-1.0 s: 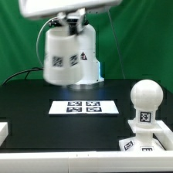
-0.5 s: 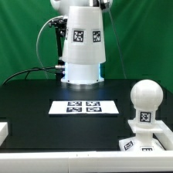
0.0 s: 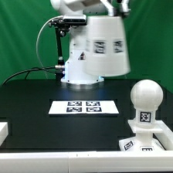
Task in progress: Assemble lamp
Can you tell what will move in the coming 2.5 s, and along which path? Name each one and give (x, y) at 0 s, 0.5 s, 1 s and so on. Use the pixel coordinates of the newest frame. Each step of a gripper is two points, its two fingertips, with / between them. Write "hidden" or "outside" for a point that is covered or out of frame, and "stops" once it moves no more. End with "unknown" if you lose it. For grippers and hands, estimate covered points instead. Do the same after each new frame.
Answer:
white lamp shade: (107, 46) (121, 43) (133, 47) (142, 59) (146, 79) (147, 100)
gripper: (121, 17)/(123, 16) (141, 9)/(143, 9) (142, 11)/(144, 10) (158, 27)/(160, 27) (162, 48)/(164, 47) (158, 56)/(165, 55)

